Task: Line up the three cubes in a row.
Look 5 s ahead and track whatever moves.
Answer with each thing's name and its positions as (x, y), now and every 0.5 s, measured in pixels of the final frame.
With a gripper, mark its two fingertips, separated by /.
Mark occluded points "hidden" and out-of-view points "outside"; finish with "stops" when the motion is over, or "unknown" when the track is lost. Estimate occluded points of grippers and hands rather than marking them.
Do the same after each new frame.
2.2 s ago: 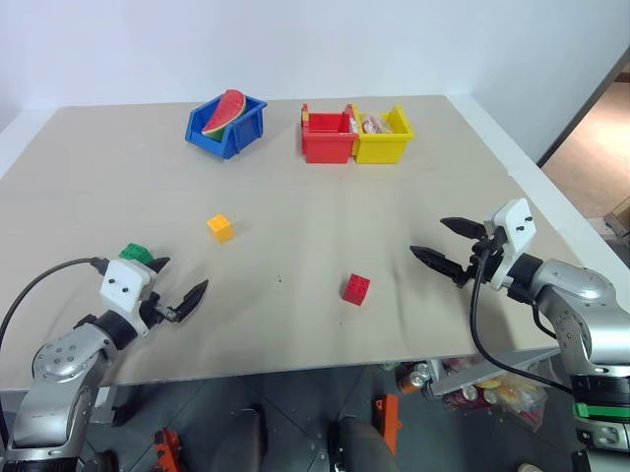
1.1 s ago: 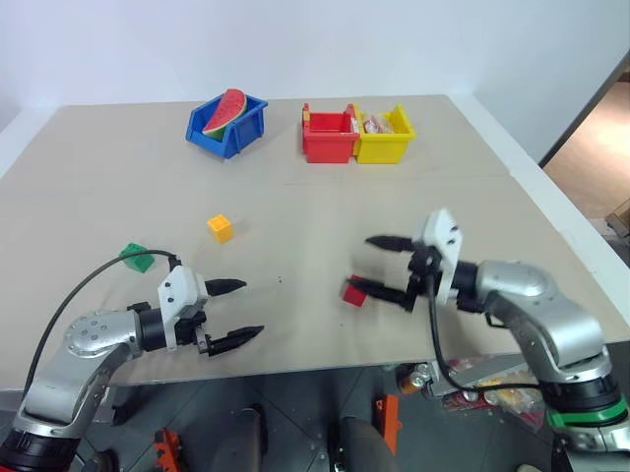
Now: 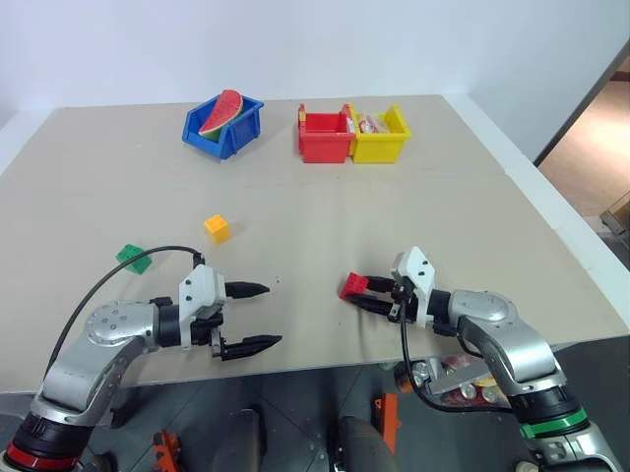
red cube: (353, 287) (331, 274) (320, 271) (318, 270) stops
green cube: (133, 259) (133, 259) (131, 259) (128, 259) (126, 261) (125, 261) (123, 262) (155, 263) (232, 264) (271, 268) (271, 274)
left gripper: (270, 289)/(282, 336) (253, 288)/(269, 332) (235, 284)/(256, 323) (180, 262)/(213, 288) (86, 228)/(137, 238) (94, 239)/(139, 247) (103, 249)/(142, 257) (145, 256)/(174, 266) (228, 254)/(246, 272) (271, 256)/(283, 278) (264, 257)/(276, 280)
right gripper: (360, 277)/(345, 296) (335, 262)/(326, 283) (322, 257)/(318, 287) (315, 236)/(309, 274) (296, 210)/(289, 257) (299, 211)/(291, 257) (302, 212)/(292, 257) (306, 212)/(295, 257) (315, 218)/(306, 262) (325, 228)/(317, 273) (329, 235)/(321, 279)

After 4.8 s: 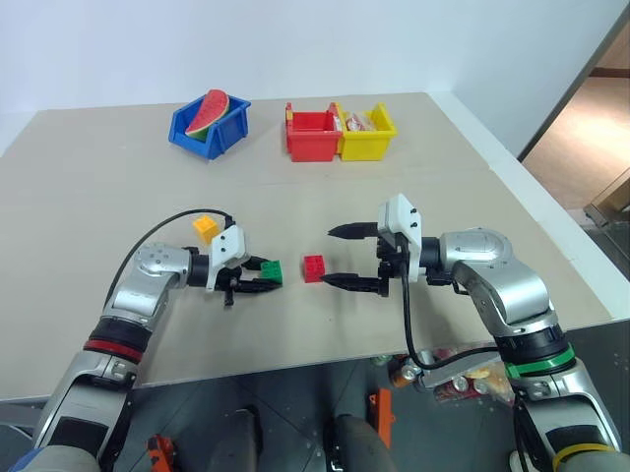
yellow cube: (207, 229) (207, 229) (207, 229) (207, 229) (207, 229) (215, 236) (224, 245) (241, 277) (250, 292) stops
left gripper: (273, 262)/(282, 284) (241, 243)/(258, 264) (203, 219)/(229, 238) (175, 201)/(207, 220) (185, 208)/(212, 231) (201, 219)/(221, 240) (218, 232)/(229, 249) (231, 270)/(235, 290) (225, 275)/(229, 293) (218, 257)/(232, 294) (226, 244)/(247, 277)
right gripper: (328, 232)/(320, 277) (328, 233)/(320, 277) (327, 231)/(320, 275) (326, 229)/(318, 273) (329, 204)/(313, 239) (332, 203)/(315, 239) (335, 206)/(318, 242) (335, 209)/(320, 248) (340, 214)/(325, 252) stops

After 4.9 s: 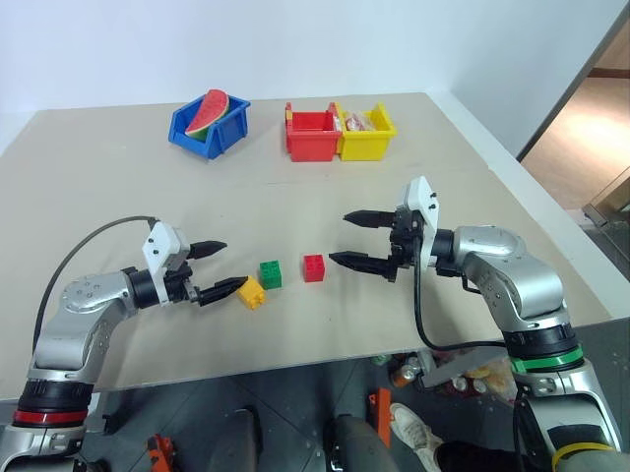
yellow cube: (250, 292) (250, 292) (246, 287) (242, 283) (239, 281) (239, 281) (239, 281) (239, 280) (232, 276) (224, 278) (222, 281)
left gripper: (227, 244)/(248, 277) (220, 247)/(242, 277) (215, 242)/(237, 273) (194, 245)/(219, 275) (181, 252)/(203, 281) (206, 264)/(215, 302) (228, 262)/(233, 301) (242, 262)/(246, 293) (232, 263)/(241, 286) (224, 265)/(233, 288) (222, 264)/(228, 294)
right gripper: (343, 217)/(328, 255) (342, 220)/(328, 258) (342, 223)/(327, 260) (343, 225)/(329, 263) (342, 224)/(329, 263) (346, 225)/(333, 263) (347, 228)/(336, 267) (351, 232)/(340, 272) stops

